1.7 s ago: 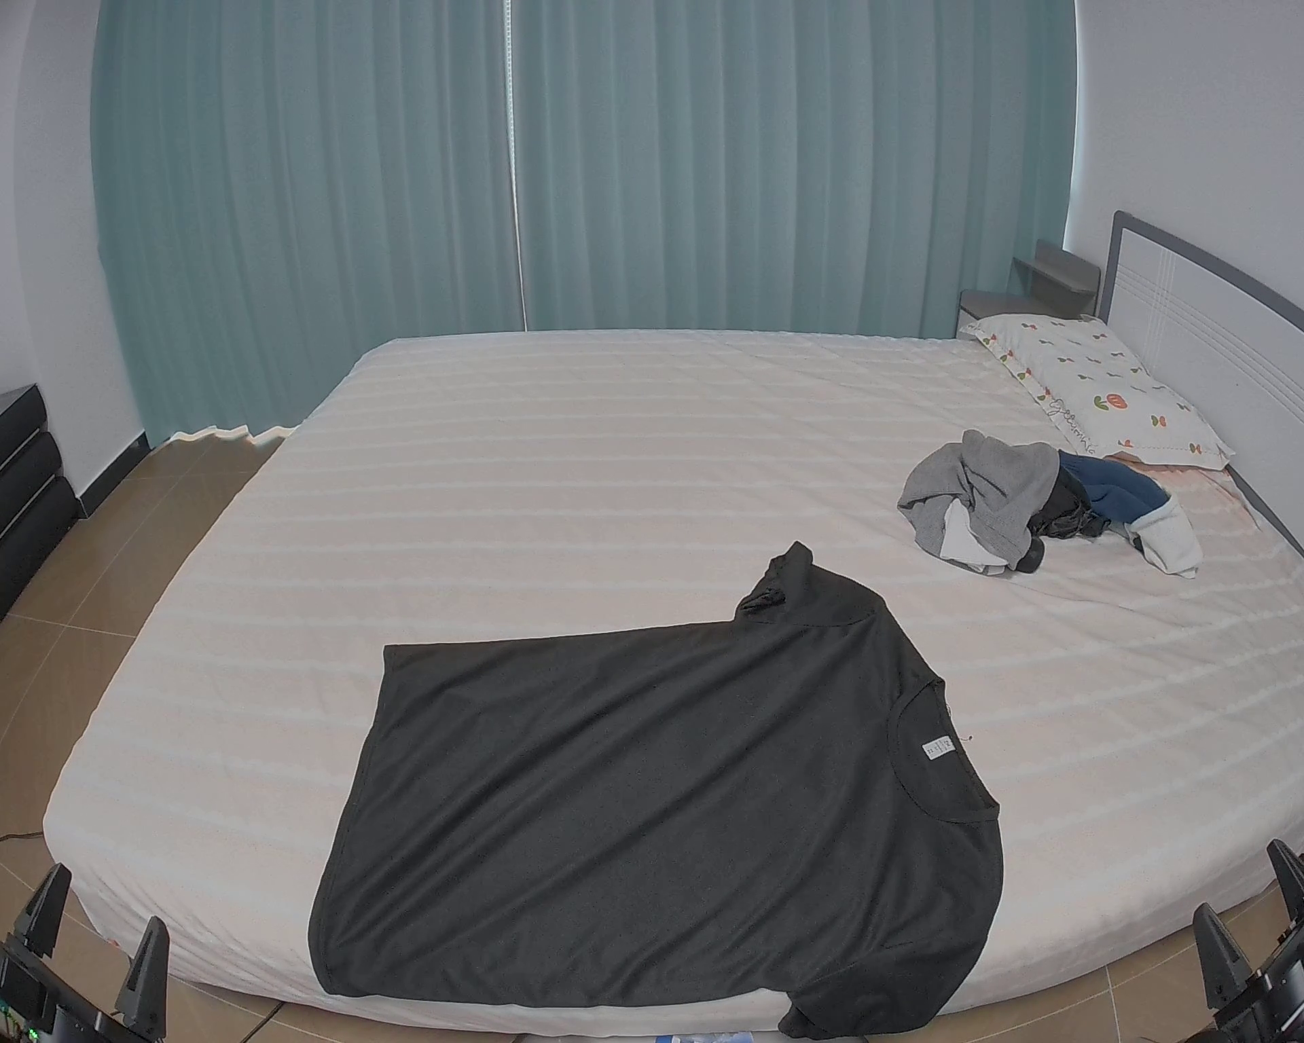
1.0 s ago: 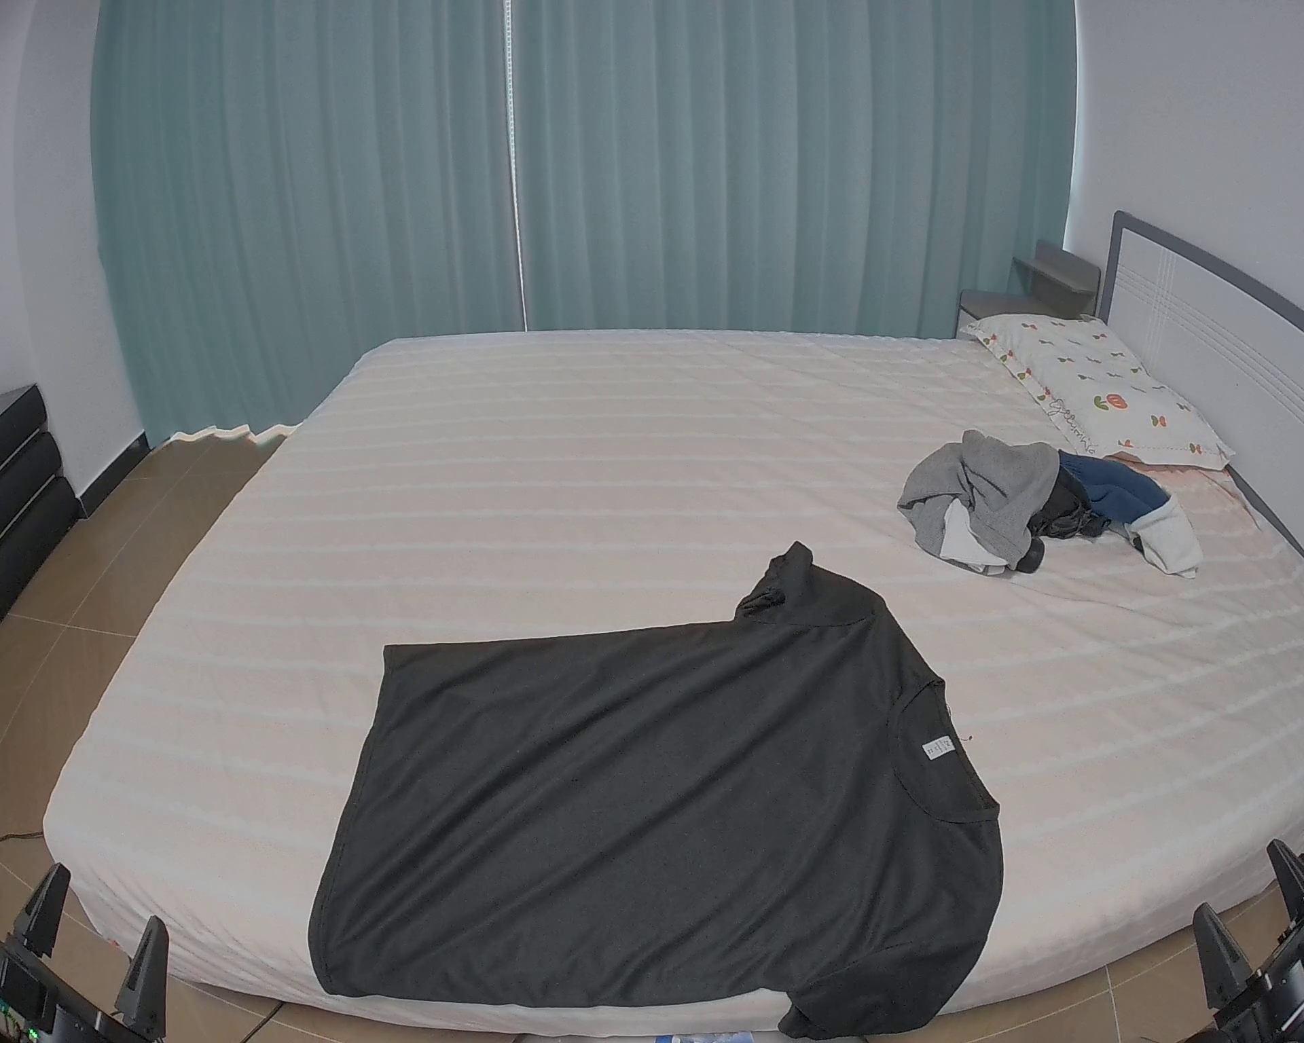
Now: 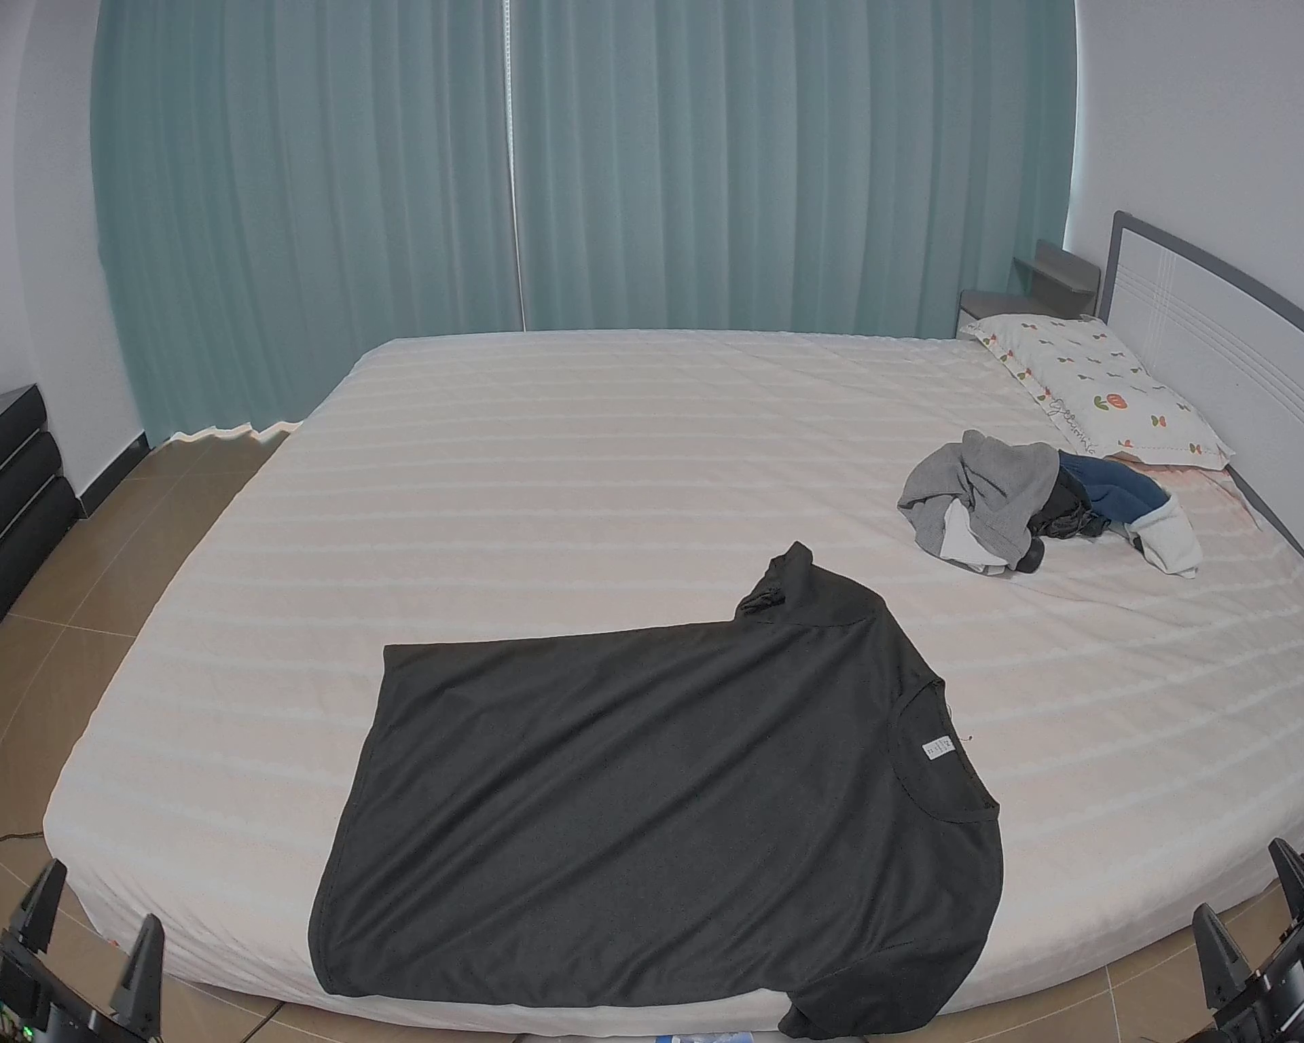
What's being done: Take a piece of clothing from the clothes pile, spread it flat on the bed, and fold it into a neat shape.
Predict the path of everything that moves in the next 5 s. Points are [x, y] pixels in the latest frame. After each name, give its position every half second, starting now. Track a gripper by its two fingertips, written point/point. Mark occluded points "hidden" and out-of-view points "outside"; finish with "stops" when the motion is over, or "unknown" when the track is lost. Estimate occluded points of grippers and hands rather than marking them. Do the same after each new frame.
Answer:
robot's left gripper: [64, 865]/[156, 919] [46, 744]/[125, 783] [188, 676]/[271, 660] [303, 606]/[373, 560] [337, 614]/[392, 561] [358, 647]/[409, 594] [404, 633]/[412, 625] [380, 551]/[382, 547] [377, 576]/[382, 565] [378, 634]/[419, 572] [374, 658]/[425, 605]
robot's right gripper: [1211, 895]/[1278, 837] [1243, 862]/outside [1216, 697]/[1267, 677] [1104, 598]/[1161, 638] [1017, 591]/[1083, 637] [955, 571]/[1024, 617] [926, 576]/[994, 619] [890, 547]/[956, 588] [865, 572]/[926, 613] [863, 585]/[925, 625] [868, 585]/[929, 625]

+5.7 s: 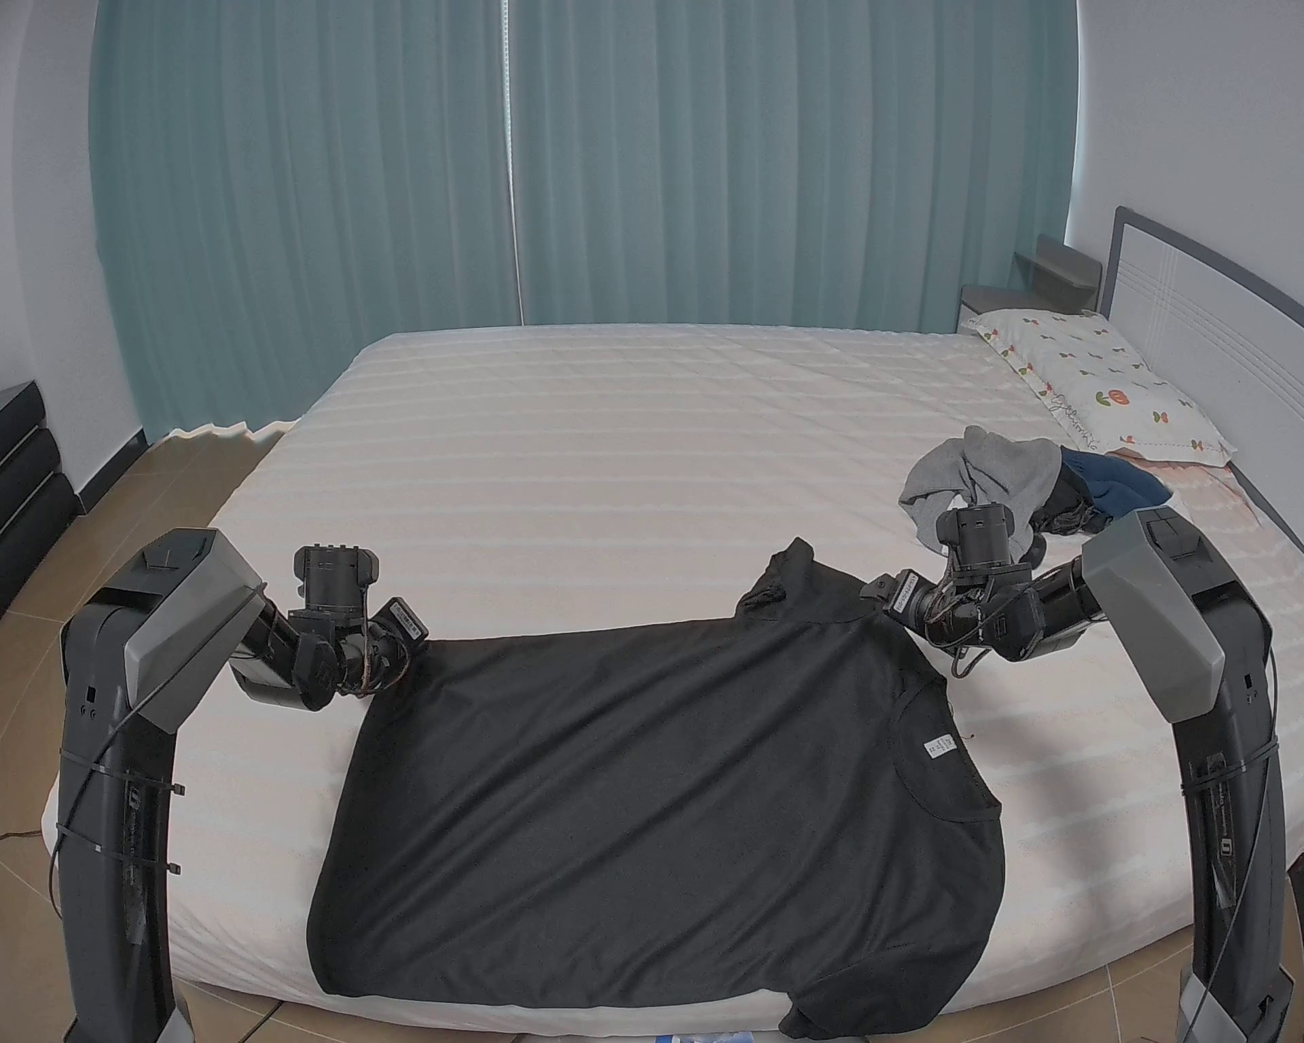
black T-shirt: [674, 815] [673, 810] [671, 805] [669, 796] [667, 785] [667, 781] [668, 784] [668, 784] [668, 768] [668, 727] [668, 704]
robot's left gripper: [406, 643]/[409, 640] [393, 602]/[396, 598] [388, 604]/[391, 601] [372, 585]/[375, 581] [375, 588]/[378, 584] [373, 605]/[394, 576] [359, 624]/[398, 563] [352, 614]/[391, 547] [338, 750]/[382, 678] [329, 812]/[372, 739] [329, 818]/[374, 750]
robot's right gripper: [870, 585]/[931, 625] [864, 578]/[923, 616] [889, 603]/[894, 606] [899, 538]/[902, 541] [897, 508]/[900, 510] [882, 543]/[899, 553] [874, 532]/[929, 567] [905, 594]/[963, 634] [961, 684]/[1016, 733] [952, 743]/[1004, 790] [917, 760]/[969, 801]

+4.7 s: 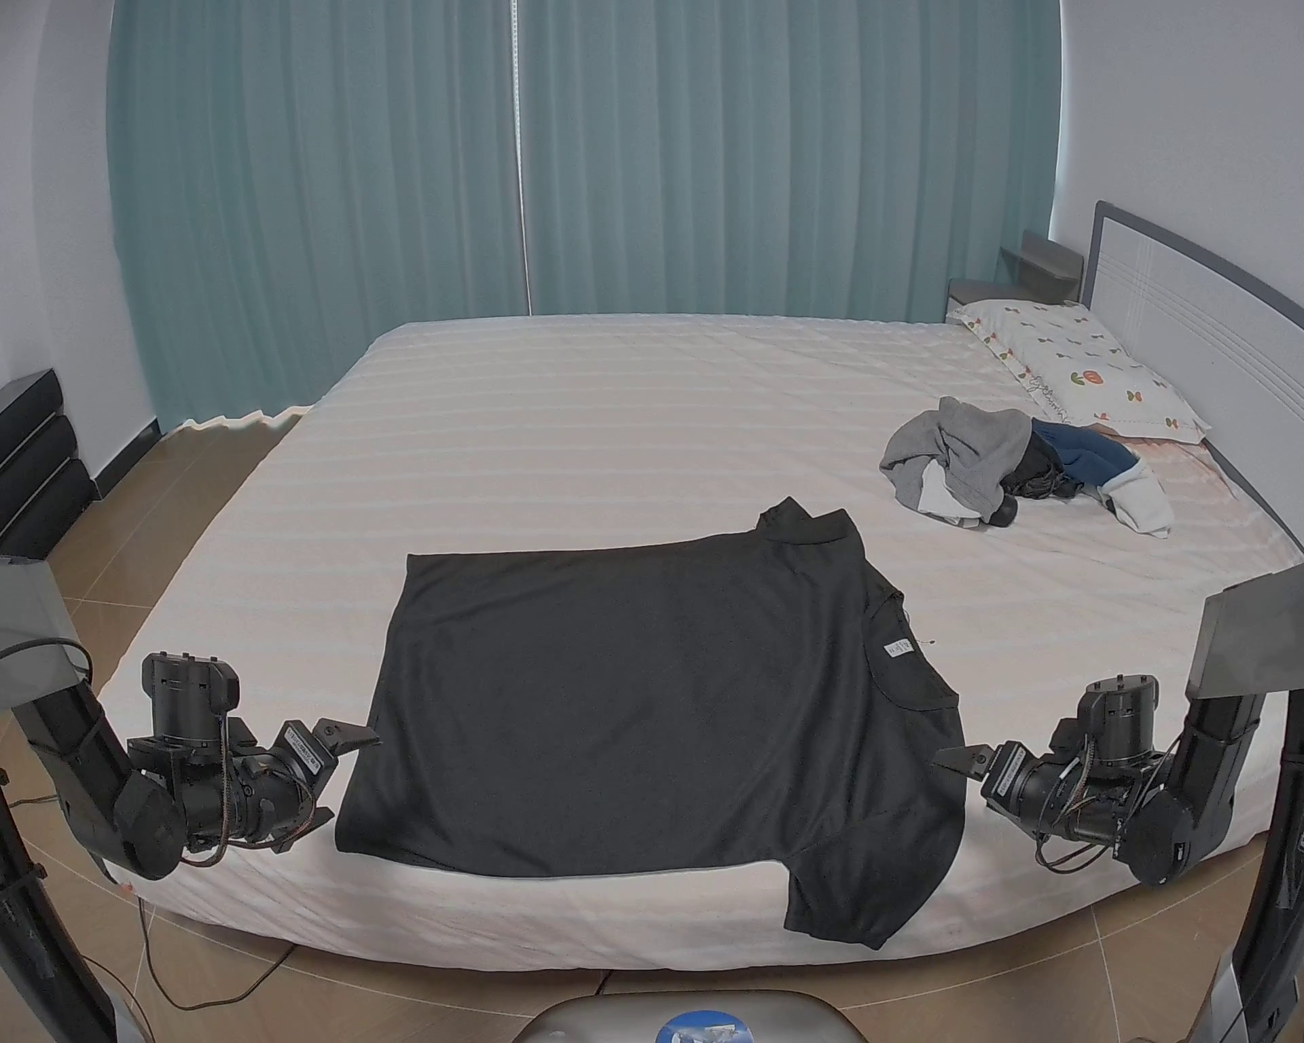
robot's left gripper: [329, 811]/[373, 739] [328, 825]/[374, 759] [326, 831]/[374, 768] [323, 843]/[375, 784] [337, 836]/[393, 781] [344, 833]/[404, 780] [353, 819]/[356, 816] [352, 816]/[355, 814] [340, 792]/[343, 789] stops
robot's right gripper: [941, 749]/[992, 792] [909, 761]/[960, 799] [954, 796]/[958, 798] [959, 802]/[963, 804] [959, 806]/[963, 808] [958, 803]/[962, 805] [959, 802]/[962, 805] [958, 792]/[962, 795] [948, 763]/[951, 765] [926, 719]/[930, 722] [916, 710]/[964, 743]

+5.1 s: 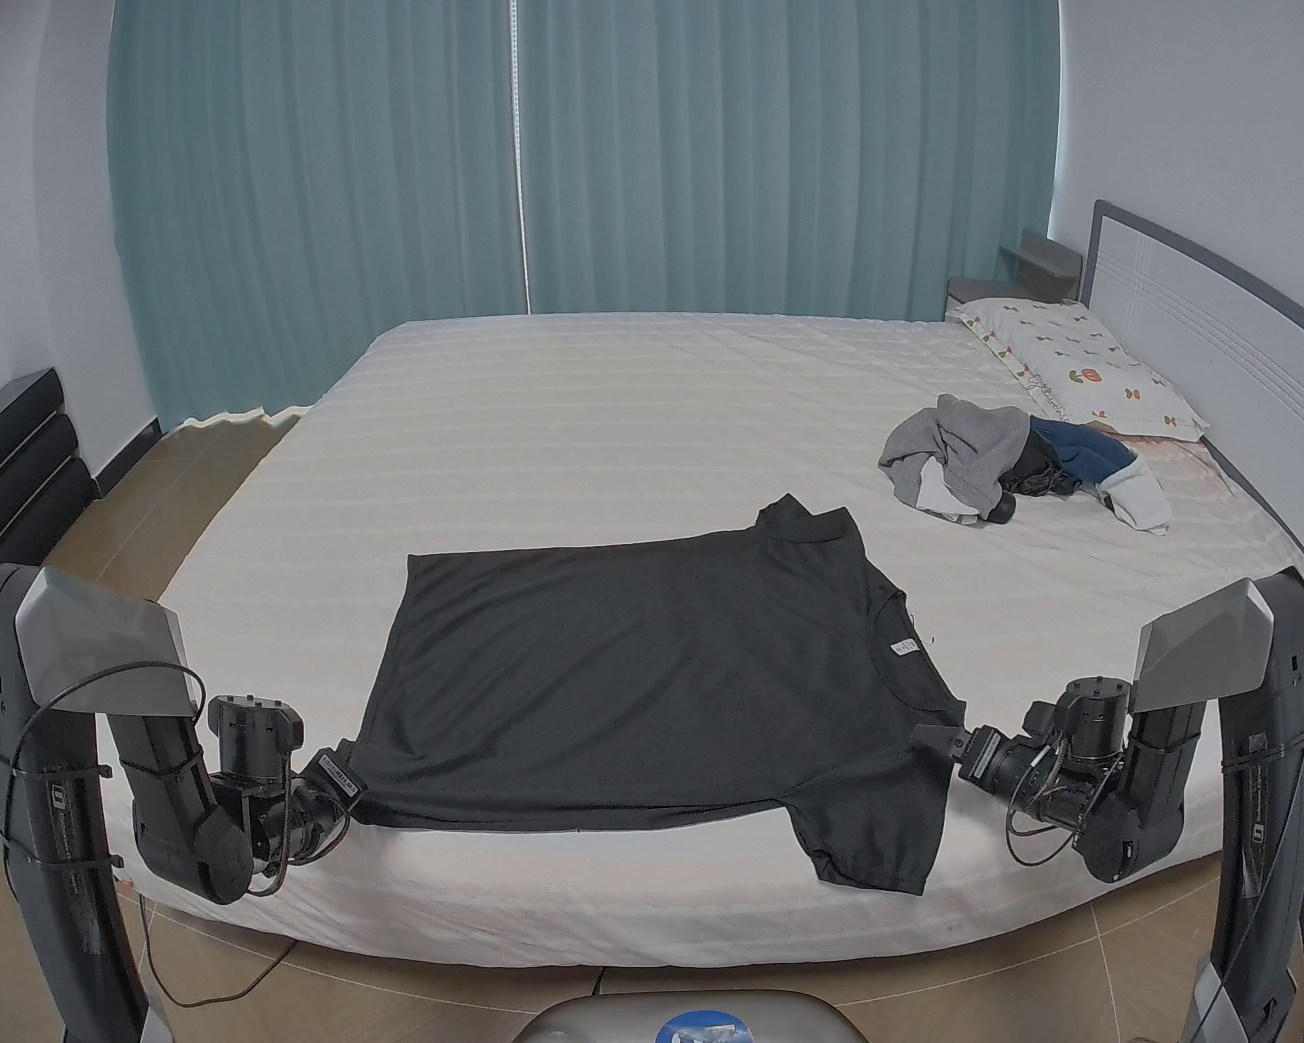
black T-shirt: [668, 684] [668, 684] [669, 686] [670, 688] [670, 694] [670, 709] [670, 717] [670, 732] [670, 745] [668, 752] [666, 757]
robot's left gripper: [348, 792]/[350, 788] [349, 793]/[352, 790] [350, 794]/[353, 791] [349, 795]/[352, 791] [345, 808]/[348, 805] [329, 835]/[333, 833] [321, 842]/[325, 841] [316, 858]/[320, 857] [304, 862]/[308, 861] [298, 877]/[303, 876] [293, 883]/[298, 882]
robot's right gripper: [921, 722]/[968, 755] [908, 783]/[959, 805] [882, 783]/[935, 802] [929, 788]/[932, 790] [953, 814]/[956, 815] [969, 849]/[972, 850] [974, 864]/[977, 865] [981, 886]/[985, 887] [990, 903]/[993, 903] stops

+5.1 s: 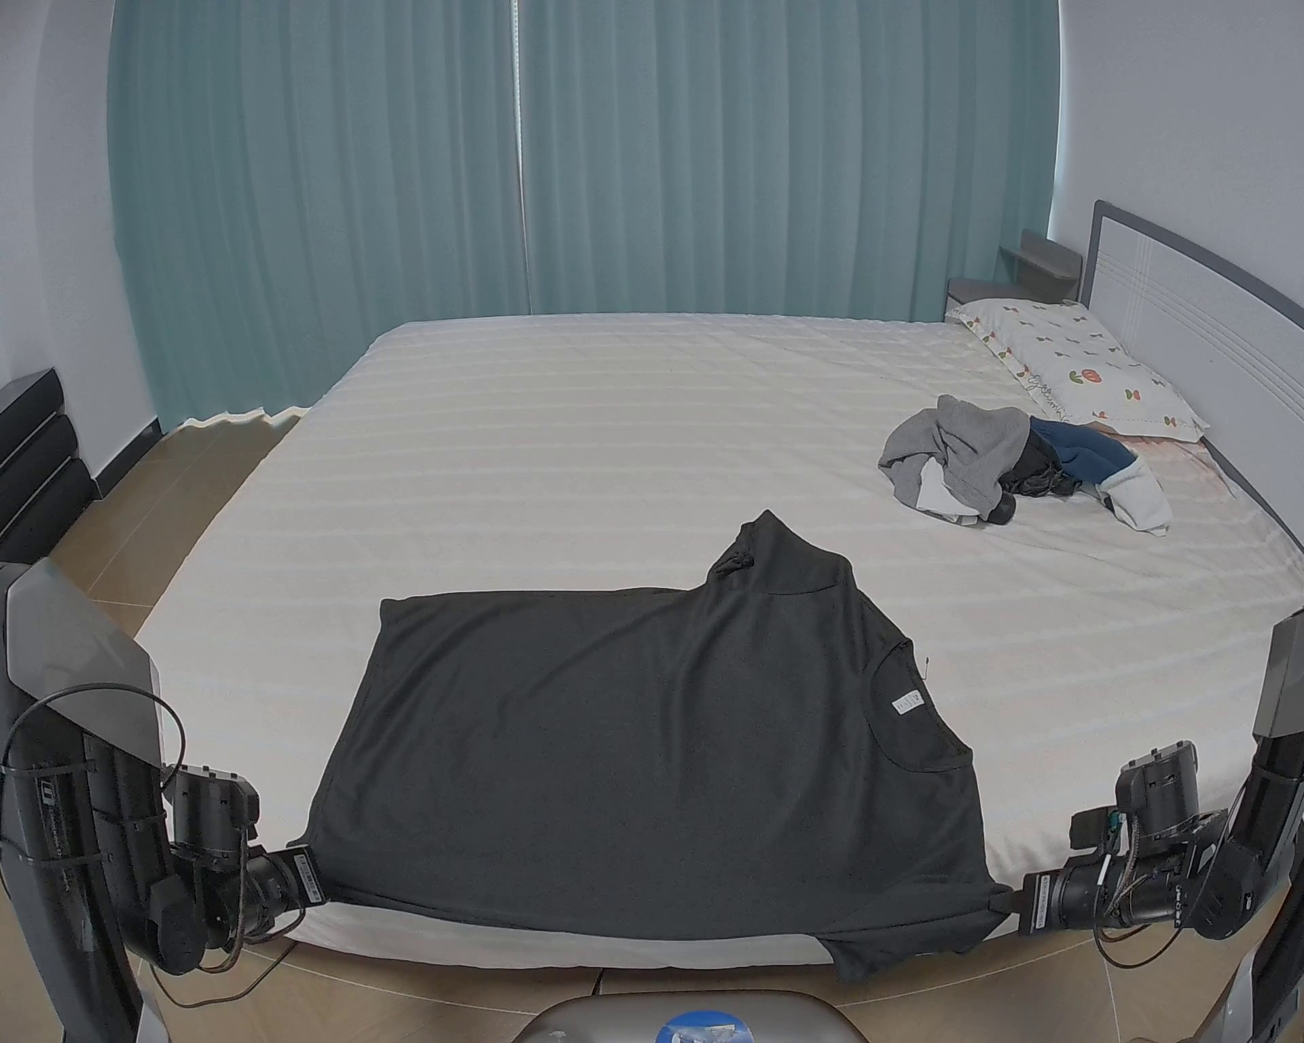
black T-shirt: [666, 758] [664, 717] [664, 711] [664, 708] [664, 707] [664, 707] [664, 708] [651, 714] [638, 719] [644, 721] [654, 725]
robot's left gripper: [294, 870]/[299, 870] [292, 769]/[295, 768] [307, 733]/[310, 731] [328, 720]/[332, 717] [340, 698]/[343, 695] [336, 713]/[366, 684] [318, 722]/[367, 659] [323, 722]/[363, 652] [315, 721]/[354, 645] [324, 701]/[351, 615] [324, 705]/[350, 620]
robot's right gripper: [998, 893]/[1002, 892] [990, 785]/[994, 785] [970, 727]/[974, 728] [944, 703]/[947, 703] [934, 693]/[937, 694] [911, 693]/[943, 706] [920, 655]/[956, 716] [942, 659]/[962, 728] [934, 674]/[956, 741] stops

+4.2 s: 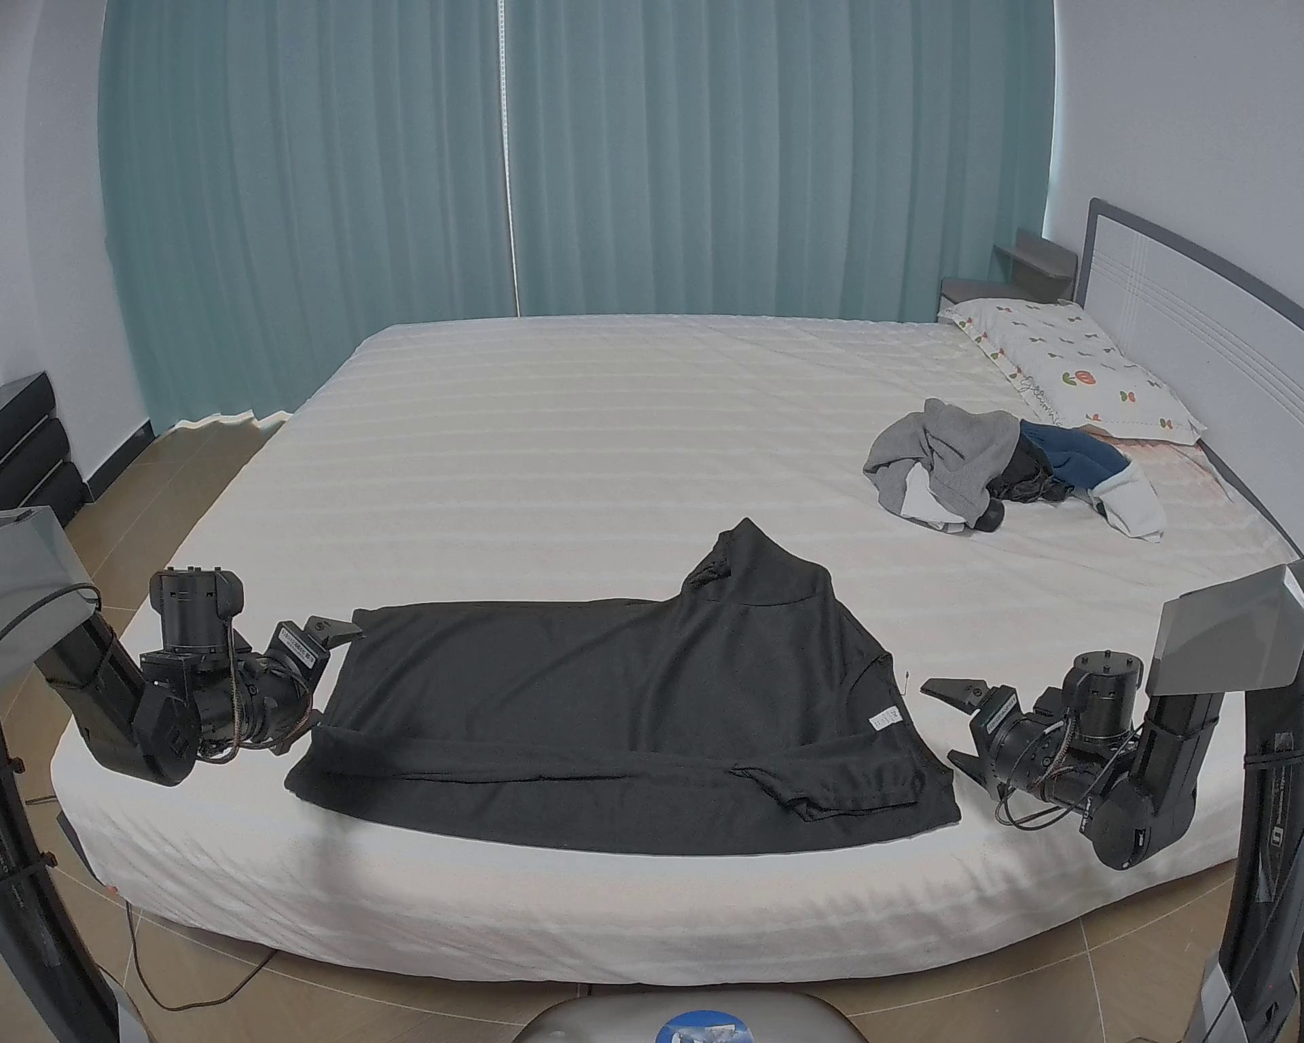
black T-shirt: [638, 719] [648, 723] [658, 726] [651, 736] [633, 750] [626, 758] [626, 760] [626, 759] [622, 752] stops
robot's left gripper: [320, 713]/[358, 636] [325, 701]/[352, 615] [324, 711]/[350, 626] [325, 713]/[351, 628] [325, 731]/[365, 657] [337, 798]/[394, 739] [342, 818]/[405, 766] [340, 813]/[403, 760] [329, 736]/[369, 665] [322, 732]/[355, 658] [302, 716]/[347, 643]

